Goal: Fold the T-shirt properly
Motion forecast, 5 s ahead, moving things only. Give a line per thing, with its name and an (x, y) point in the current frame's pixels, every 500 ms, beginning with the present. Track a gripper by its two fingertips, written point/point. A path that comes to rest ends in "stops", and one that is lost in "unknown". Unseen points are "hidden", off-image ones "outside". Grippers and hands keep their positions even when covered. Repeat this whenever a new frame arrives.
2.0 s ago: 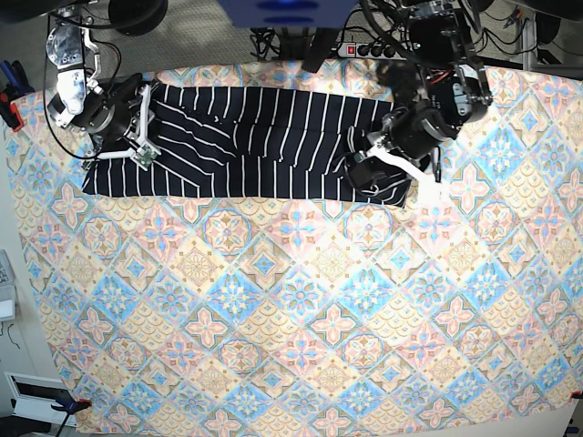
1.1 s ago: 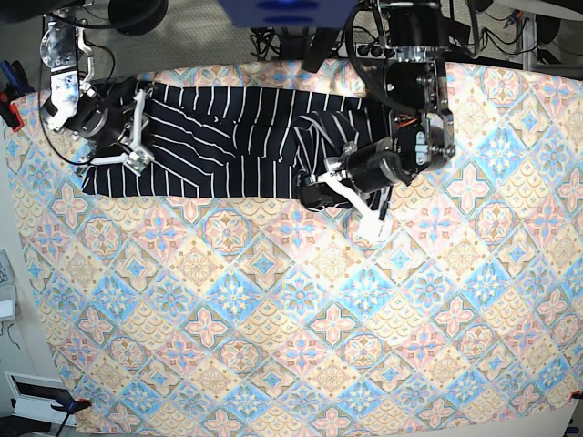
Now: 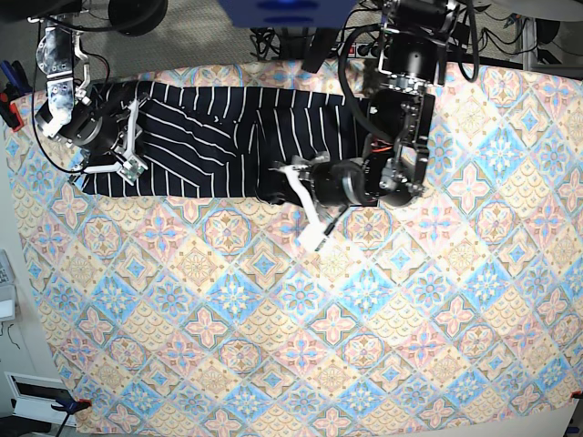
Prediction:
navy T-shirt with white stripes: (232, 143) (232, 143) (232, 143) (232, 143) (232, 143) (240, 144) (278, 152) stops
robot's left gripper: (266, 181)/(261, 177) (403, 175)/(381, 167) (415, 150)/(397, 150) (373, 146)/(355, 145) (364, 147)/(347, 146) (359, 139)/(356, 139) (403, 151)/(399, 151) stops
robot's right gripper: (131, 145)/(121, 156) (132, 145)/(122, 155) (133, 144)/(123, 155) (133, 144)/(123, 154) (127, 146)/(117, 156) (127, 146)/(117, 156) (116, 130)/(99, 145) (142, 146)/(122, 155) (147, 142)/(128, 147) (153, 141)/(136, 144) (168, 140)/(152, 142)

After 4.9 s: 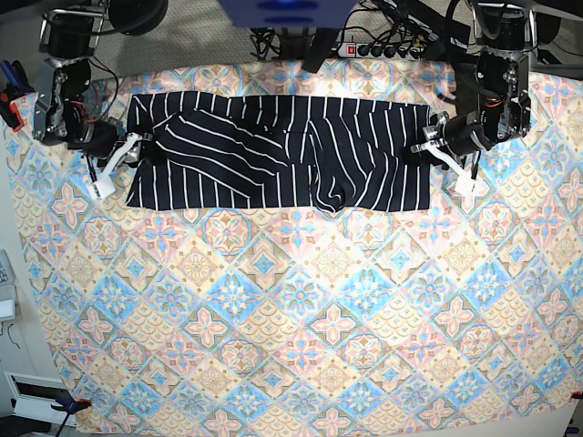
navy T-shirt with white stripes: (278, 152) (280, 152) (246, 178) (250, 180) (274, 178) (299, 175) (297, 169) (304, 169) stops
robot's left gripper: (405, 150)/(402, 150) (405, 150)/(402, 150) (370, 160)/(367, 160) (343, 166)/(340, 165) (345, 166)/(341, 166) (347, 165)/(343, 164) (356, 165)/(351, 165) (401, 181)/(386, 185) (376, 149)/(373, 148) (330, 97)/(329, 96) (358, 120)/(358, 120)
robot's right gripper: (166, 141)/(149, 143) (175, 135)/(168, 136) (129, 184)/(126, 184) (167, 200)/(164, 202) (289, 185)/(287, 187) (347, 165)/(338, 178) (292, 199)/(272, 222) (272, 204)/(252, 225) (242, 233)/(241, 234) (255, 225)/(254, 225) (233, 194)/(232, 195)

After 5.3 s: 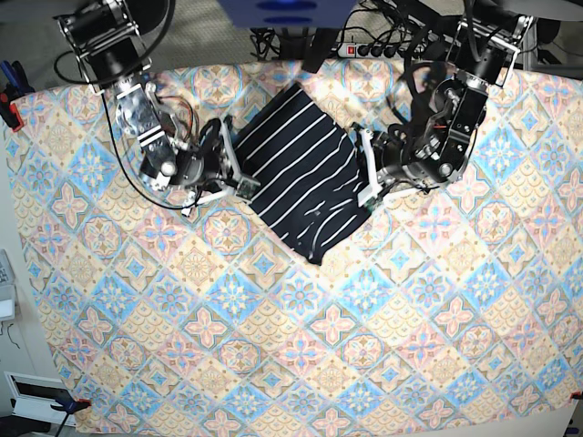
navy T-shirt with white stripes: (303, 173) (294, 186) (290, 192) (291, 194) (253, 213) (205, 236) (157, 259) stops
robot's left gripper: (371, 153)/(371, 153) (341, 199)/(341, 199) (395, 206)/(395, 206) (453, 187)/(453, 187) (443, 180)/(443, 180) (442, 180)/(442, 180) (442, 174)/(442, 174) (448, 147)/(447, 147) (463, 91)/(463, 91) (459, 33)/(459, 33) outside
robot's right gripper: (223, 167)/(222, 168) (236, 152)/(235, 154) (278, 157)/(277, 158) (351, 140)/(351, 141) (320, 169)/(320, 169) (227, 212)/(227, 213) (185, 238)/(185, 239) (169, 181)/(168, 181) (136, 88)/(135, 89) (131, 4)/(129, 4) outside

